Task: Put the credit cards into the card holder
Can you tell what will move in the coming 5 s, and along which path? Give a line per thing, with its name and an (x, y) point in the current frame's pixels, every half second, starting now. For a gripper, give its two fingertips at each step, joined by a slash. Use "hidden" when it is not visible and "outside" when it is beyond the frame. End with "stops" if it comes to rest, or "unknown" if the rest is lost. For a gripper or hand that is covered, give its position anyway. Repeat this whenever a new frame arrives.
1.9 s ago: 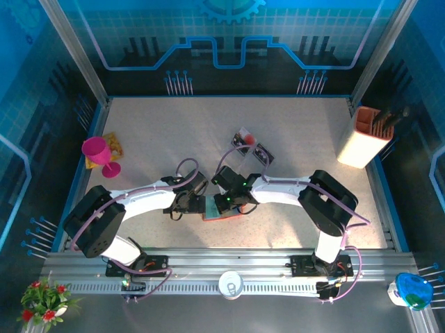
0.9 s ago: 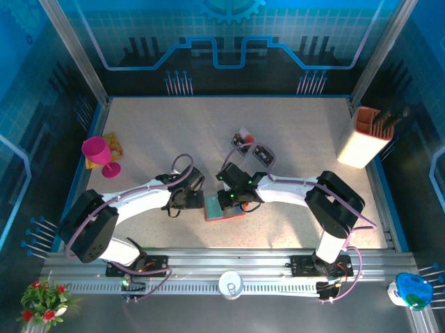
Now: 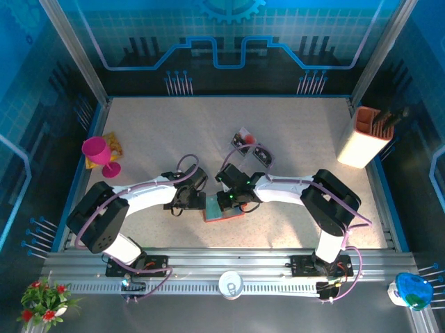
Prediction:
red card holder: (223, 207) (223, 207) (223, 207) (223, 207) (221, 207) (219, 208) (217, 209) (215, 210) stops
teal credit card: (213, 207) (213, 207) (213, 207) (213, 207) (211, 208) (209, 208) (206, 209) (204, 210) stops
robot's left gripper: (174, 204)/(198, 204) (174, 201)/(198, 202) (181, 193)/(206, 192) (194, 200)/(219, 201) (197, 200)/(221, 201) (194, 204)/(217, 205) (193, 205)/(216, 206) (191, 205)/(215, 207) (183, 189)/(207, 187) (170, 190)/(194, 185) (167, 195)/(191, 189)
robot's right gripper: (222, 204)/(222, 204) (227, 193)/(227, 193) (238, 191)/(238, 191) (236, 197)/(236, 197) (229, 200)/(230, 200) (229, 199)/(231, 199) (228, 200)/(231, 200) (224, 202)/(227, 202) (212, 200)/(217, 199) (196, 205)/(205, 204) (193, 206)/(203, 206)

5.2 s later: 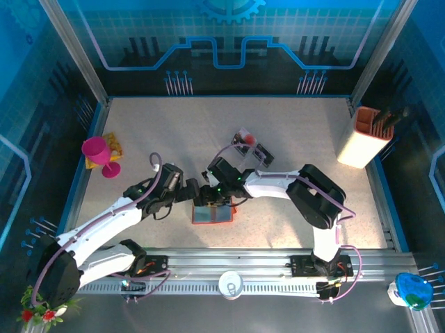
black credit card: (240, 144) (240, 144) (240, 144) (240, 144) (240, 144) (240, 145) (241, 145) (240, 145) (237, 152) (229, 171) (222, 190)
robot's left gripper: (170, 193)/(193, 187) (180, 198)/(203, 194) (181, 205)/(205, 204) (176, 208)/(200, 206) (175, 209)/(199, 206) (175, 209)/(199, 206) (175, 209)/(199, 206) (175, 209)/(199, 206) (175, 209)/(199, 206) (175, 204)/(200, 202) (173, 211)/(198, 210)
robot's right gripper: (195, 204)/(206, 204) (216, 162)/(226, 164) (228, 150)/(237, 149) (232, 141)/(240, 139) (236, 142)/(242, 139) (236, 142)/(242, 139) (239, 137)/(245, 134) (240, 142)/(245, 139) (239, 141)/(240, 141) (235, 130)/(236, 130) (226, 186)/(227, 186)

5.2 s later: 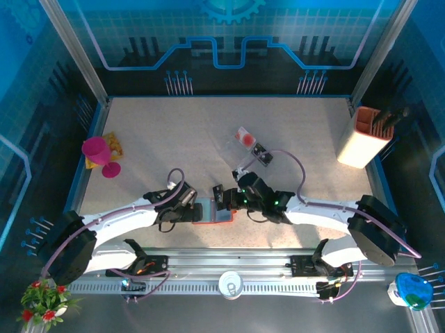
black credit card: (219, 197) (217, 200) (215, 204) (215, 205) (213, 208) (212, 211) (209, 211) (205, 211) stops
robot's left gripper: (172, 213)/(196, 213) (170, 216)/(194, 214) (170, 216)/(194, 214) (170, 216)/(194, 214) (170, 216)/(194, 215) (170, 216)/(194, 215) (169, 217)/(193, 215) (167, 211)/(192, 208) (161, 215)/(186, 211) stops
robot's right gripper: (224, 196)/(224, 195) (221, 199)/(221, 199) (220, 202)/(220, 202) (221, 204)/(221, 204) (219, 206)/(219, 206) (219, 212)/(219, 212) (212, 211)/(212, 211) (213, 206)/(220, 206) (211, 206)/(212, 206) (204, 209)/(205, 209) (208, 204)/(209, 204)

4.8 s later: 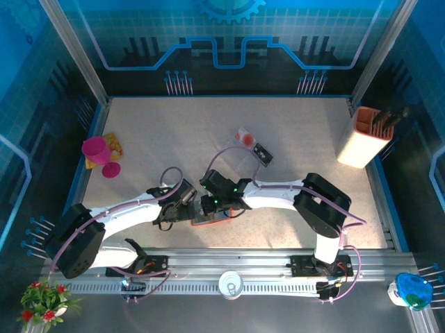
robot's left gripper: (163, 217)/(188, 213) (163, 217)/(188, 213) (163, 217)/(188, 213) (163, 217)/(188, 213) (169, 208)/(194, 203) (183, 200)/(205, 196) (188, 204)/(210, 200) (189, 205)/(211, 201) (190, 205)/(213, 202) (198, 199)/(220, 195) (205, 198)/(224, 192)
robot's right gripper: (205, 207)/(206, 207) (210, 207)/(211, 207) (211, 211)/(212, 211) (210, 211)/(210, 211) (214, 206)/(214, 206) (226, 212)/(226, 212) (225, 212)/(226, 212) (225, 212)/(226, 212) (224, 212)/(225, 212) (223, 211)/(224, 211) (230, 210)/(230, 209)

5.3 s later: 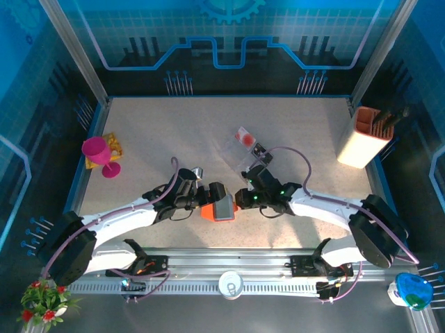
robot's left gripper: (206, 198)/(224, 192) (206, 198)/(225, 192) (218, 195)/(236, 190) (226, 201)/(245, 198) (226, 207)/(246, 203) (222, 180)/(243, 175) (190, 172)/(210, 163) (181, 186)/(202, 177) (184, 189)/(205, 181) (198, 198)/(221, 197) (199, 203)/(223, 204)
robot's right gripper: (237, 199)/(240, 199) (237, 205)/(245, 204) (245, 198)/(254, 198) (260, 197)/(269, 198) (262, 198)/(271, 199) (259, 199)/(267, 200) (230, 196)/(238, 194) (212, 205)/(213, 204) (234, 214)/(234, 214) stops

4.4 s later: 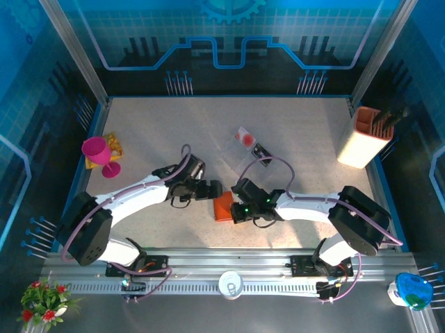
robot's left gripper: (196, 196)/(218, 193) (200, 203)/(223, 204) (197, 204)/(220, 205) stops
robot's right gripper: (234, 214)/(235, 214) (234, 214)/(235, 214) (234, 215)/(234, 214) (239, 206)/(240, 206) (240, 201)/(245, 200) (234, 197)/(242, 195) (232, 200)/(239, 198) (236, 203)/(239, 202) (237, 202)/(238, 202) (230, 201)/(231, 201) (230, 204)/(230, 204)

